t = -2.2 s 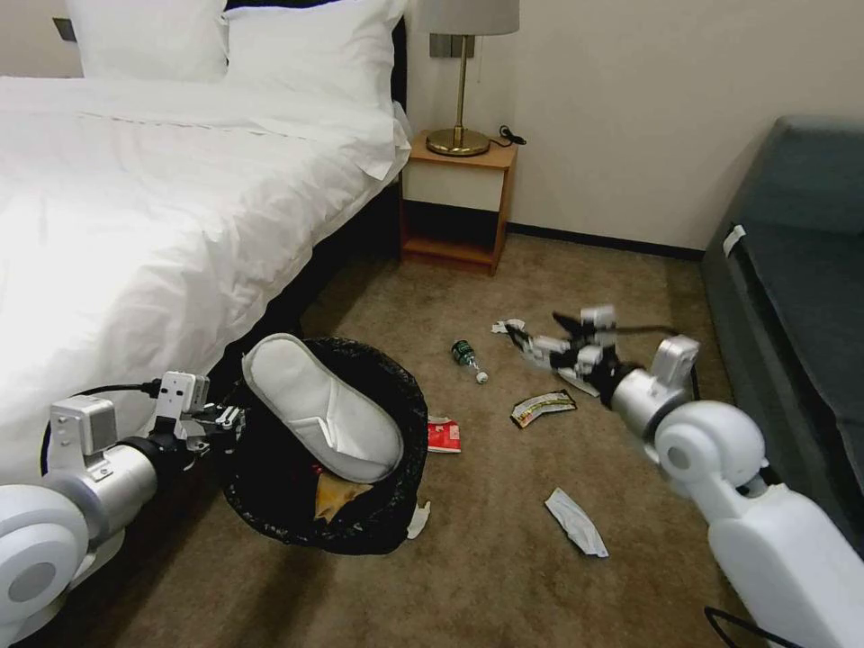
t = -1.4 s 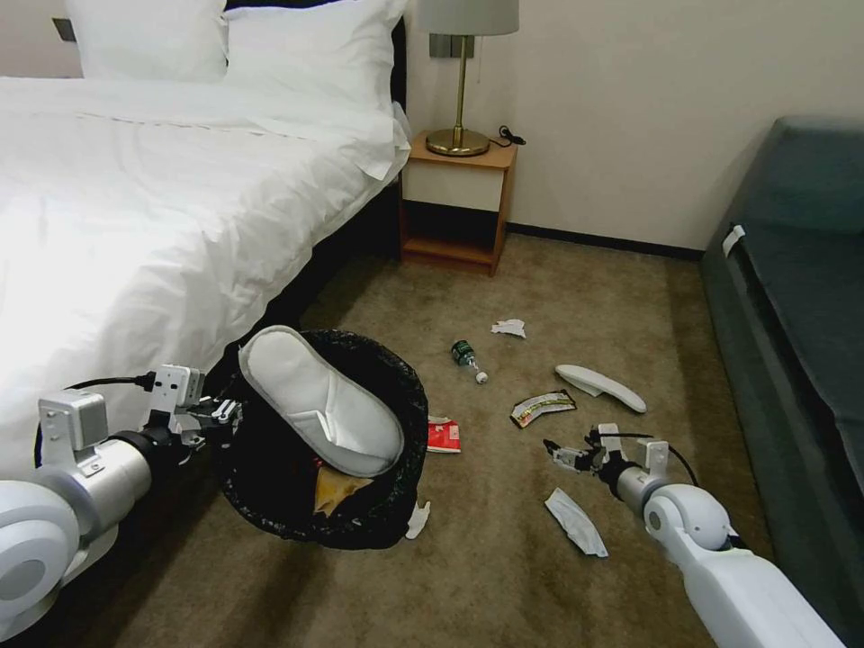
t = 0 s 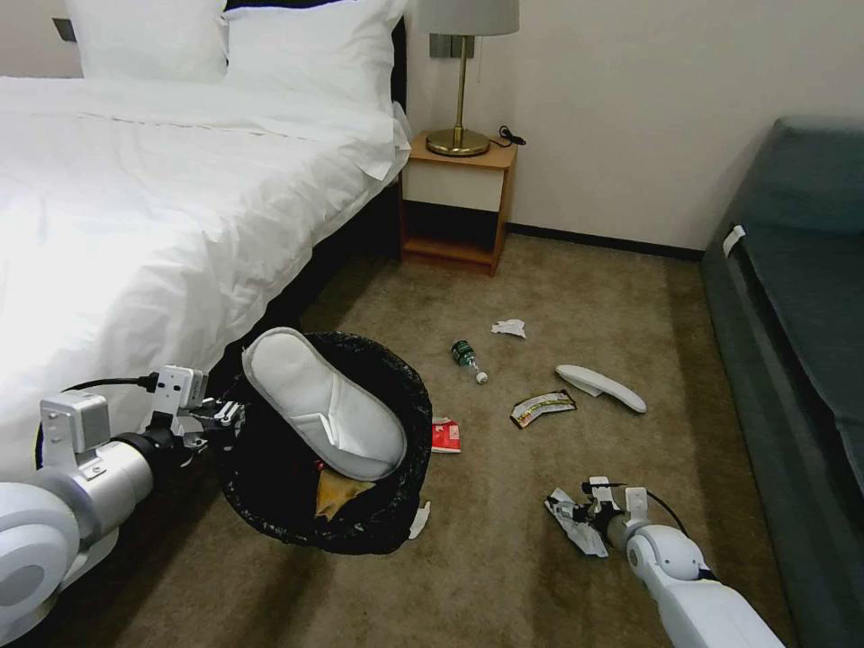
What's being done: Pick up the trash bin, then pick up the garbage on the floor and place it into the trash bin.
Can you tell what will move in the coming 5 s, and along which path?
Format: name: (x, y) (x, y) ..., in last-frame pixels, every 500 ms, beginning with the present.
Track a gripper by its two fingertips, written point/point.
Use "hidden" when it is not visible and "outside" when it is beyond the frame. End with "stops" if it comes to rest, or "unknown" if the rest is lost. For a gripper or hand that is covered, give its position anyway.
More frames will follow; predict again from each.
robot's right gripper: (590, 498)/(549, 499) (584, 512)/(543, 513) (577, 521)/(537, 521) (577, 527)/(536, 528) (576, 528)/(535, 529) (576, 525)/(536, 527) (566, 517)/(540, 519) (560, 487)/(556, 488) (552, 471)/(551, 471) (561, 476)/(558, 477) (578, 489)/(553, 494)

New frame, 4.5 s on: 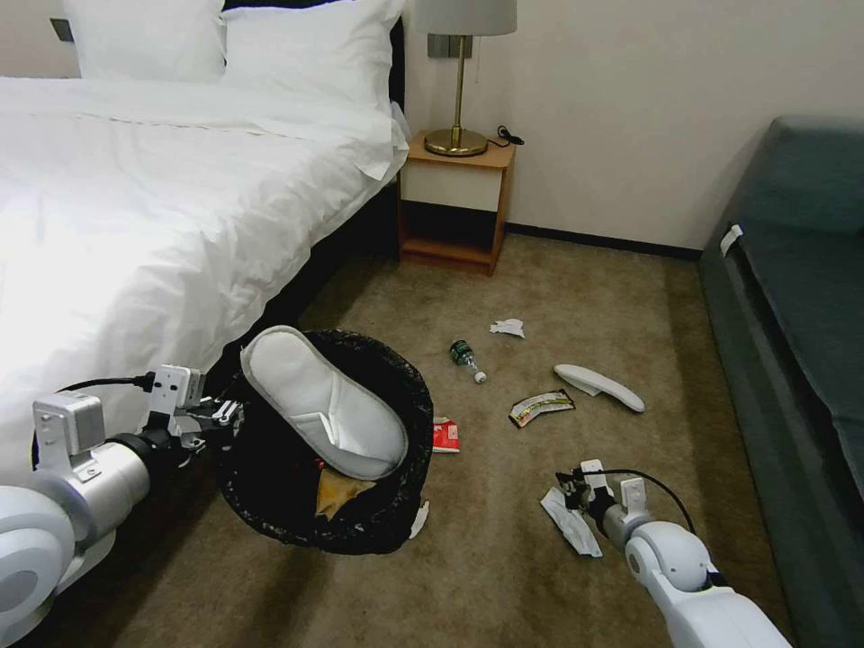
pale blue face mask: (571, 521) (571, 521) (571, 521) (571, 519) (569, 510) (567, 501) (562, 409) (513, 309) (404, 312) (381, 348) (359, 384)
robot's right gripper: (561, 476)/(558, 477) (578, 489)/(553, 494) (585, 503)/(544, 511) (585, 522)/(547, 528) (573, 523)/(558, 525) (564, 501)/(564, 501) (563, 429)/(562, 429) (506, 304)/(506, 304) (404, 309)/(403, 309) (359, 373)/(357, 374) (365, 384)/(337, 406)

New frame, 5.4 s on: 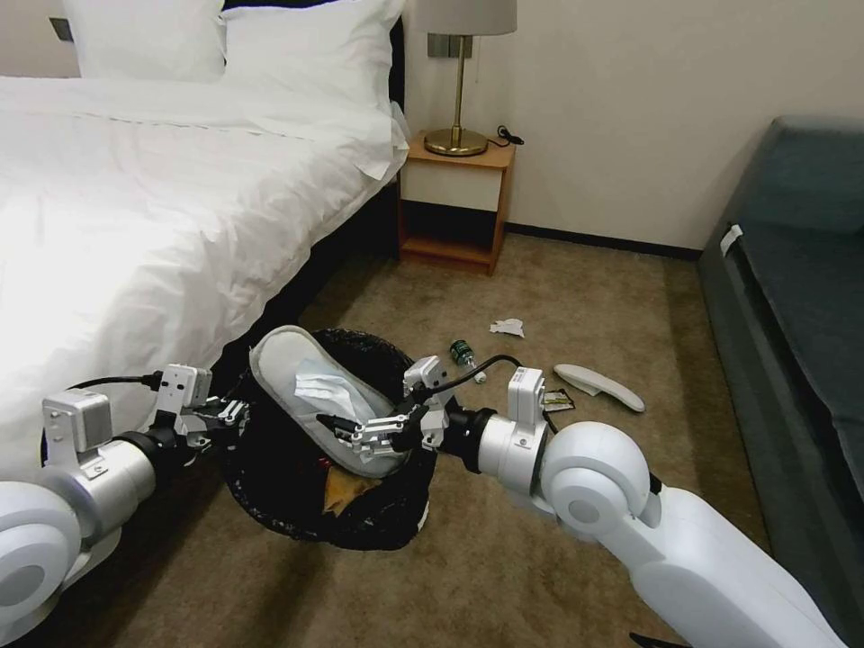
black-lined trash bin: (331, 439) (327, 440) (326, 445) (324, 445) (304, 424) (273, 390) (277, 391) (281, 394) (286, 398) stops
white slipper: (331, 402) (327, 404) (326, 408) (323, 408) (300, 390) (265, 360) (270, 360) (275, 363) (280, 366) stops
yellow-brown scrap: (346, 486) (341, 488) (339, 492) (337, 492) (323, 473) (301, 443) (305, 444) (309, 446) stops
pale blue face mask: (342, 413) (338, 414) (336, 417) (334, 417) (314, 398) (282, 367) (288, 367) (292, 369) (298, 374) stops
crumpled white tissue: (402, 514) (402, 514) (402, 514) (402, 514) (402, 514) (402, 514) (401, 524) (401, 548) (399, 570) (398, 582) (398, 582)
red snack wrapper: hidden (428, 435) (428, 435) (428, 435) (428, 435) (428, 435) (427, 441) (428, 459) (427, 475) (427, 485) (427, 485)
robot's left gripper: (263, 392)/(264, 393) (260, 393)/(261, 393) (259, 396)/(260, 396) (258, 398)/(260, 398) (240, 391)/(241, 391) (195, 366)/(196, 366) (198, 363)/(200, 363) (204, 364)/(206, 364) (205, 364)/(207, 364) (214, 368)/(216, 368) (212, 363)/(214, 363)
robot's right gripper: (371, 379)/(324, 417) (374, 352)/(322, 397) (414, 243)/(357, 277) (468, 221)/(411, 239) (537, 302)/(483, 309) (579, 346)/(524, 354) (575, 358)/(520, 367) (559, 369)/(505, 380) (543, 383)/(490, 395) (523, 428)/(477, 450) (493, 469)/(454, 498)

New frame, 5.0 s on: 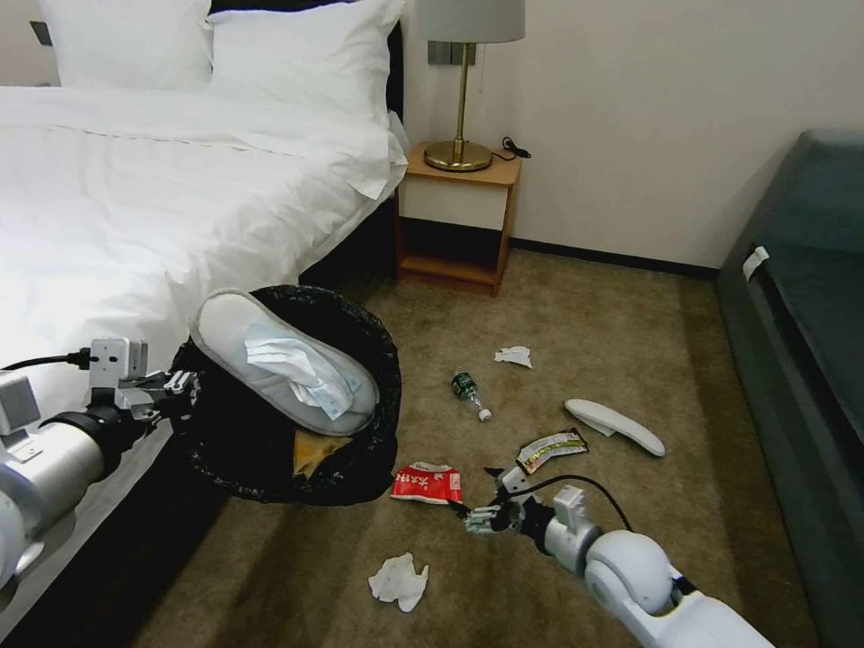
black-lined trash bin: (289, 396) (290, 393) (290, 390) (293, 391) (300, 398) (304, 401) (304, 401) (304, 401) (304, 401) (306, 406) (319, 422)
white slipper: (283, 362) (283, 359) (283, 356) (288, 359) (296, 364) (300, 367) (300, 367) (300, 367) (301, 369) (304, 374) (317, 388)
yellow-brown scrap: (315, 450) (315, 447) (315, 444) (317, 446) (323, 452) (325, 455) (325, 455) (325, 455) (327, 455) (328, 460) (338, 474)
pale blue face mask: (301, 371) (301, 369) (301, 366) (306, 367) (313, 373) (316, 377) (316, 377) (316, 377) (317, 377) (320, 382) (332, 396)
crumpled white tissue: (398, 582) (398, 582) (398, 582) (398, 582) (398, 581) (398, 577) (397, 571) (396, 566) (404, 531) (435, 450) (421, 402)
robot's left gripper: (212, 363)/(214, 363) (214, 360)/(215, 360) (212, 356)/(213, 356) (216, 355)/(217, 355) (225, 361)/(226, 361) (229, 364)/(230, 364) (229, 365)/(231, 365) (228, 364)/(230, 364) (230, 364)/(231, 364) (231, 368)/(233, 368) (228, 372)/(229, 372)
robot's right gripper: (493, 469)/(454, 498) (450, 494)/(416, 533) (426, 514)/(398, 559) (410, 539)/(385, 587) (402, 560)/(376, 605) (412, 563)/(387, 606) (409, 565)/(389, 598) (407, 563)/(397, 577) (409, 531)/(409, 532) (436, 456)/(435, 456) (475, 369)/(474, 369)

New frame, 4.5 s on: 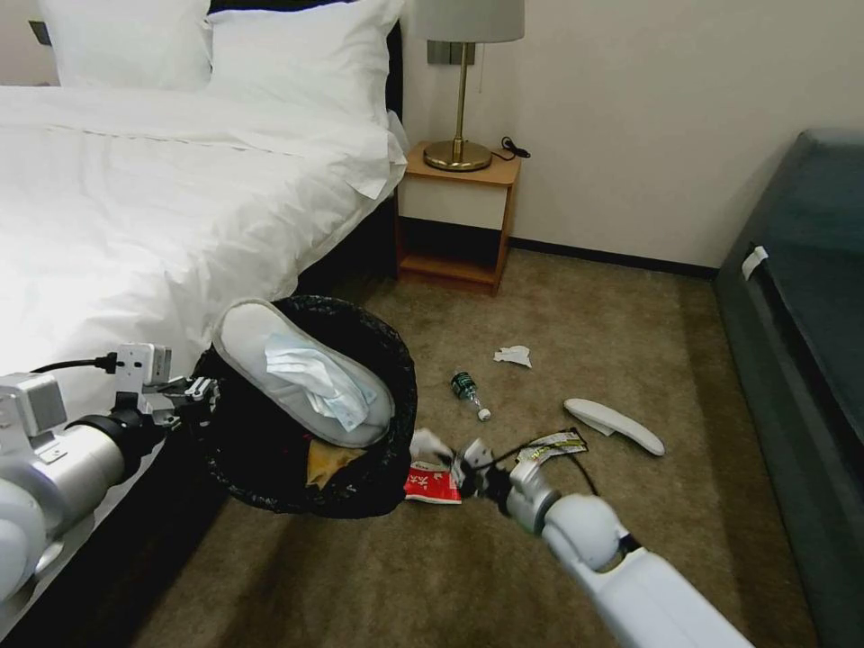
black-lined trash bin: (306, 406) (319, 422) (332, 438) (345, 450) (345, 445) (346, 445) (345, 443) (340, 436) (330, 421) (320, 405) (311, 389)
white slipper: (304, 374) (317, 388) (331, 403) (344, 414) (344, 409) (345, 410) (343, 408) (336, 401) (324, 389) (315, 374) (308, 359)
yellow-brown scrap: (328, 460) (338, 474) (348, 488) (359, 498) (361, 492) (363, 494) (361, 491) (355, 483) (344, 470) (338, 455) (333, 440)
pale blue face mask: (320, 382) (332, 396) (344, 410) (356, 420) (357, 414) (359, 415) (357, 413) (350, 406) (337, 393) (329, 378) (321, 363)
crumpled white tissue: (435, 450) (421, 402) (407, 354) (386, 333) (379, 395) (387, 434) (392, 447) (389, 445) (375, 430) (367, 415) (360, 401)
robot's left gripper: (231, 368)/(233, 368) (228, 372)/(229, 372) (253, 396)/(255, 396) (277, 406)/(278, 406) (281, 400)/(282, 400) (282, 402)/(283, 402) (280, 401)/(281, 401) (277, 398)/(278, 398) (261, 387)/(262, 387) (242, 363)/(244, 363) (241, 359)/(242, 359)
robot's right gripper: (436, 456)/(435, 456) (475, 369)/(474, 369) (462, 283)/(462, 283) (395, 330)/(394, 330) (370, 388)/(354, 406) (380, 375)/(337, 424) (385, 355)/(335, 411) (398, 277)/(342, 327) (495, 220)/(437, 240) (552, 290)/(500, 297) (546, 359)/(502, 365)

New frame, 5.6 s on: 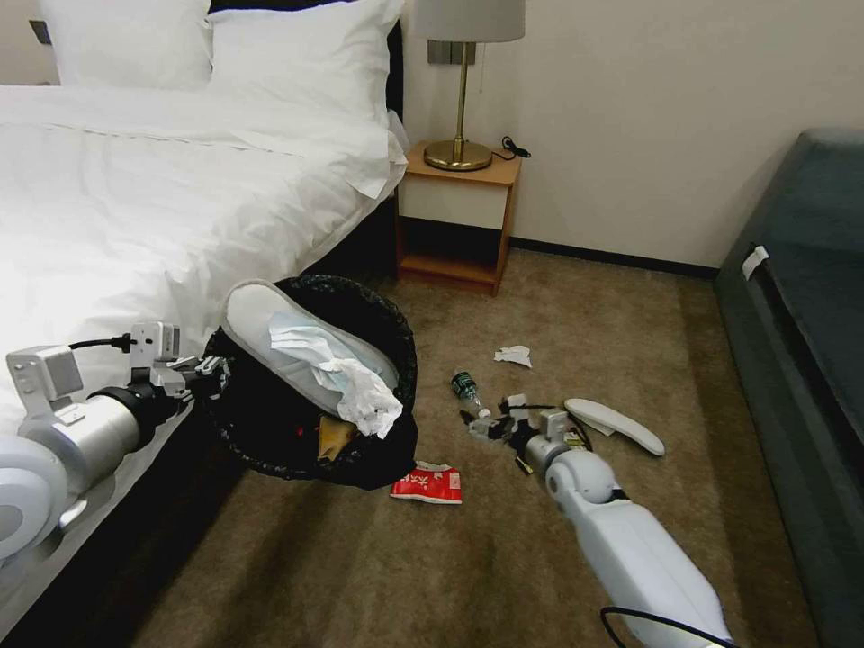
black-lined trash bin: (312, 381) (315, 373) (316, 364) (317, 355) (320, 359) (321, 363) (324, 367) (323, 375) (333, 389) (358, 414) (378, 433)
white slipper: (309, 351) (312, 340) (313, 331) (314, 322) (317, 327) (319, 331) (323, 335) (321, 342) (330, 356) (353, 382) (373, 402)
yellow-brown scrap: (335, 435) (336, 427) (337, 419) (338, 411) (340, 416) (342, 420) (344, 424) (343, 431) (350, 444) (370, 466) (386, 483)
pale blue face mask: (323, 355) (325, 344) (326, 335) (328, 325) (331, 329) (332, 333) (336, 337) (334, 344) (342, 359) (364, 384) (382, 405)
crumpled white tissue: (363, 398) (366, 390) (368, 383) (369, 376) (373, 382) (374, 386) (378, 390) (376, 398) (384, 413) (405, 438) (423, 459)
red snack wrapper: (427, 485) (427, 485) (426, 485) (425, 485) (425, 486) (432, 482) (443, 477) (461, 435) (472, 381) (475, 307) (477, 248)
robot's left gripper: (242, 350)/(244, 350) (244, 341)/(245, 341) (245, 325)/(246, 325) (246, 313)/(247, 313) (250, 322)/(251, 322) (252, 327)/(253, 327) (256, 329)/(257, 329) (256, 337)/(257, 337) (253, 339)/(254, 339) (263, 356)/(264, 356) (323, 382)/(324, 382)
robot's right gripper: (499, 407)/(461, 415) (476, 440)/(441, 453) (449, 454)/(420, 479) (440, 468)/(415, 496) (440, 481)/(418, 506) (438, 480)/(430, 487) (442, 474)/(442, 474) (461, 438)/(461, 438) (500, 400)/(500, 400) (563, 310)/(563, 310) (464, 255)/(464, 255)

